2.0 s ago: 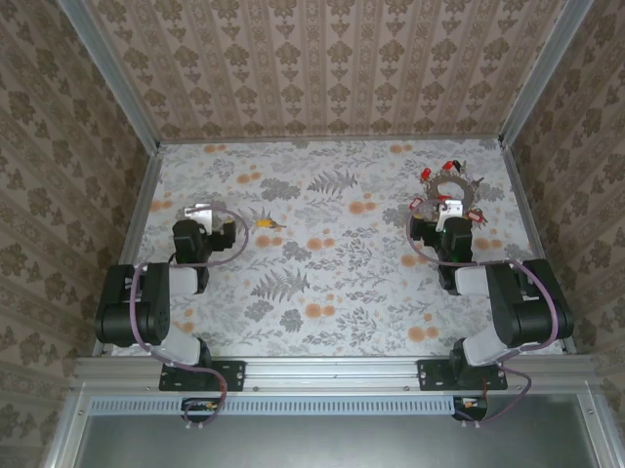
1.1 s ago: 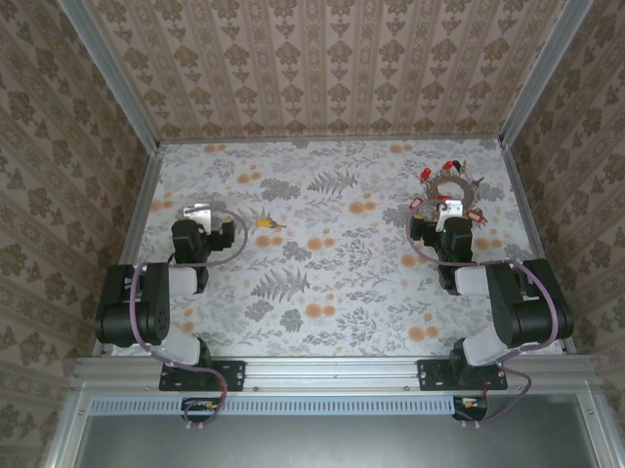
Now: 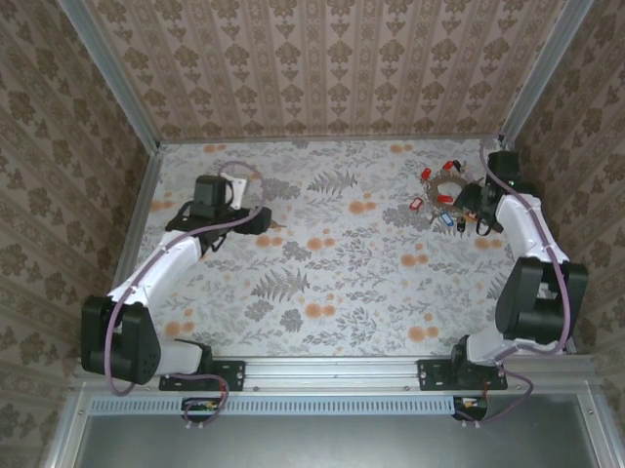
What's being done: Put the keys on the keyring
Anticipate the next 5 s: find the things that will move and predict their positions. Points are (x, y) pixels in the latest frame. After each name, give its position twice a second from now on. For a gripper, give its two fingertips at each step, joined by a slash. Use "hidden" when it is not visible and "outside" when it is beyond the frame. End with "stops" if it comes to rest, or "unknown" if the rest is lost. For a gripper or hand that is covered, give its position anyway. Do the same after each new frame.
large metal keyring with tagged keys: (449, 194) (449, 194) (449, 194) (442, 198) (432, 202) (429, 204) (429, 204) (429, 204) (428, 203) (427, 203) (420, 207)
robot's left gripper: (232, 209)/(265, 215) (246, 215)/(278, 227) (254, 218)/(285, 233) (265, 223)/(294, 241) (274, 226)/(302, 246) (280, 228)/(307, 250) (281, 230)/(307, 253) (285, 230)/(311, 253) stops
robot's right gripper: (463, 204)/(489, 219) (471, 194)/(488, 205) (468, 200)/(481, 207) (457, 203)/(466, 207) (393, 235)/(407, 241) (453, 212)/(463, 222) (458, 209)/(461, 220) (453, 211)/(455, 221) (450, 217)/(451, 224) (451, 217)/(451, 217) (443, 213)/(443, 213)

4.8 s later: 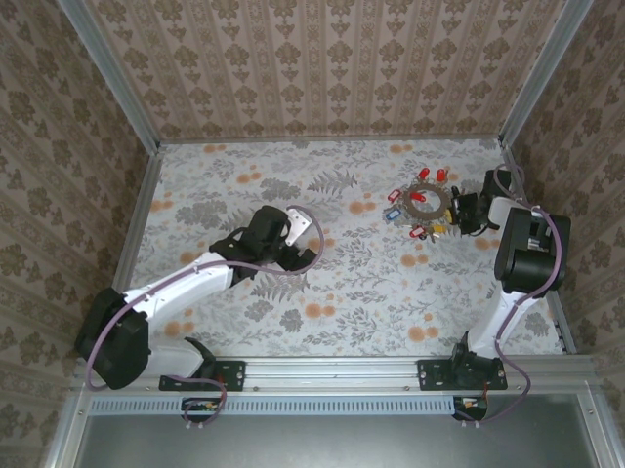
large metal keyring with tagged keys: (425, 203) (412, 213) (392, 228) (367, 248) (356, 252) (346, 258) (338, 268) (341, 269) (342, 270) (335, 270) (325, 273)
robot's left gripper: (285, 229)/(311, 252) (295, 217)/(320, 244) (300, 206)/(325, 236) (298, 200)/(321, 233) (300, 204)/(317, 228) (321, 218)/(329, 238) (330, 227)/(335, 246) (335, 232)/(337, 242) (338, 237)/(339, 241) (332, 240)/(332, 241) (326, 248)/(326, 248)
robot's right gripper: (447, 215)/(447, 216) (433, 205)/(433, 205) (403, 202)/(403, 202) (377, 215)/(377, 215) (361, 228)/(361, 227) (348, 227)/(348, 227) (338, 234)/(338, 234) (338, 236)/(338, 235) (339, 236)/(339, 235) (346, 247)/(347, 236) (339, 258)/(338, 246)

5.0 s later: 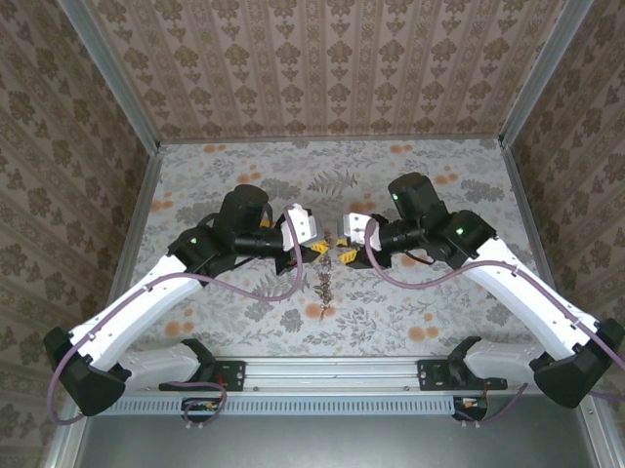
robot's left gripper: (326, 248)/(326, 248) (326, 249)/(326, 249) (323, 247)/(324, 252) (304, 248)/(309, 264) (312, 243)/(317, 256) (320, 247)/(321, 249) (321, 247)/(323, 255) (325, 242)/(327, 255) (321, 248)/(323, 262) (325, 257)/(325, 258) (321, 262)/(321, 262)
robot's right gripper: (339, 258)/(339, 246) (332, 252)/(332, 243) (328, 251)/(328, 251) (325, 251)/(325, 250) (324, 250)/(324, 249) (326, 251)/(326, 251) (327, 253)/(327, 252) (328, 259)/(328, 258) (328, 258)/(329, 258) (330, 257)/(330, 257) (334, 264)/(335, 255)

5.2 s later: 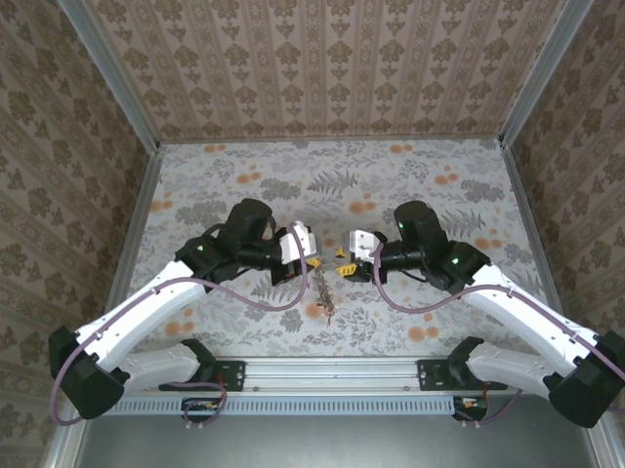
large metal keyring with tagged keys: (321, 285) (327, 286) (326, 286) (326, 284) (327, 275) (326, 277) (326, 278) (334, 281) (336, 280) (332, 278) (327, 276)
robot's left gripper: (319, 262)/(319, 262) (324, 263)/(324, 263) (326, 263)/(326, 263) (327, 253)/(328, 264) (324, 246)/(327, 263) (329, 255)/(329, 255) (322, 252)/(322, 252) (323, 257)/(323, 257) (325, 259)/(325, 259) (322, 254)/(323, 263) (310, 251)/(312, 262)
robot's right gripper: (337, 269)/(337, 256) (333, 271)/(333, 260) (330, 266)/(330, 261) (329, 263)/(330, 262) (334, 254)/(334, 254) (335, 256)/(335, 256) (342, 265)/(343, 250) (333, 261)/(334, 248) (330, 264)/(330, 255) (327, 259)/(327, 258) (323, 255)/(323, 255)

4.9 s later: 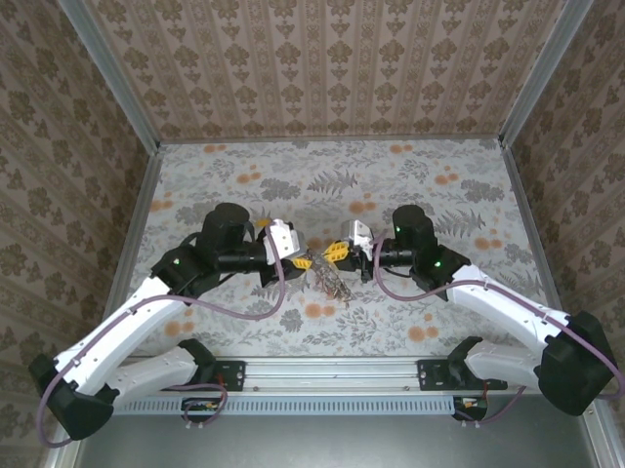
large metal keyring with tagged keys: (327, 276) (325, 277) (325, 279) (327, 282) (329, 285) (329, 288) (327, 289) (326, 293) (331, 294) (332, 295) (331, 299)
robot's left gripper: (308, 251)/(310, 263) (316, 248)/(318, 257) (318, 257)/(318, 257) (320, 264)/(320, 264) (323, 267)/(323, 267) (322, 271)/(322, 271) (298, 253)/(302, 276) (309, 265)/(308, 287) (311, 284)/(311, 284) (310, 288)/(310, 288) (308, 291)/(308, 291)
robot's right gripper: (324, 257)/(324, 256) (321, 253)/(321, 252) (322, 257)/(322, 256) (330, 268)/(330, 256) (333, 272)/(332, 261) (329, 269)/(328, 269) (325, 274)/(325, 274) (322, 276)/(322, 275) (324, 278)/(324, 278) (324, 286)/(324, 285) (324, 291)/(323, 291)

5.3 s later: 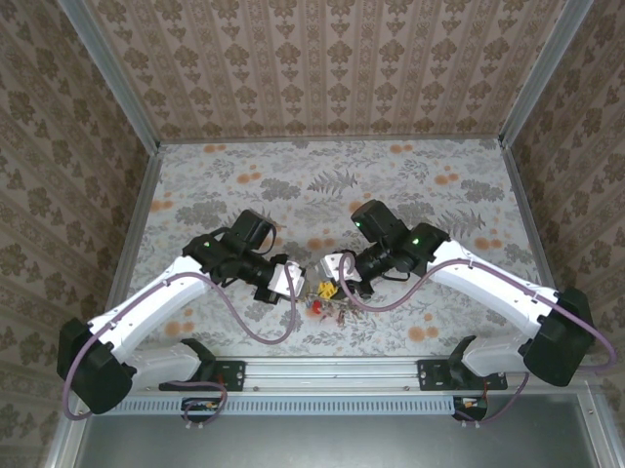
large metal keyring with tagged keys: (330, 301) (327, 304) (317, 312) (325, 306) (326, 305) (323, 305) (321, 304) (324, 300) (321, 302) stops
robot's left gripper: (306, 294)/(306, 295) (306, 294)/(305, 295) (311, 267)/(307, 291) (313, 274)/(312, 293) (320, 273)/(320, 284) (319, 280)/(319, 280) (315, 277)/(315, 277) (315, 278)/(315, 278) (316, 277)/(316, 277) (316, 275)/(316, 275) (307, 264)/(309, 279)
robot's right gripper: (320, 297)/(320, 296) (315, 299)/(315, 298) (320, 294)/(320, 293) (323, 286)/(323, 285) (324, 283)/(324, 283) (325, 281)/(325, 281) (326, 283)/(326, 275) (322, 282)/(323, 274) (319, 284)/(319, 278) stops

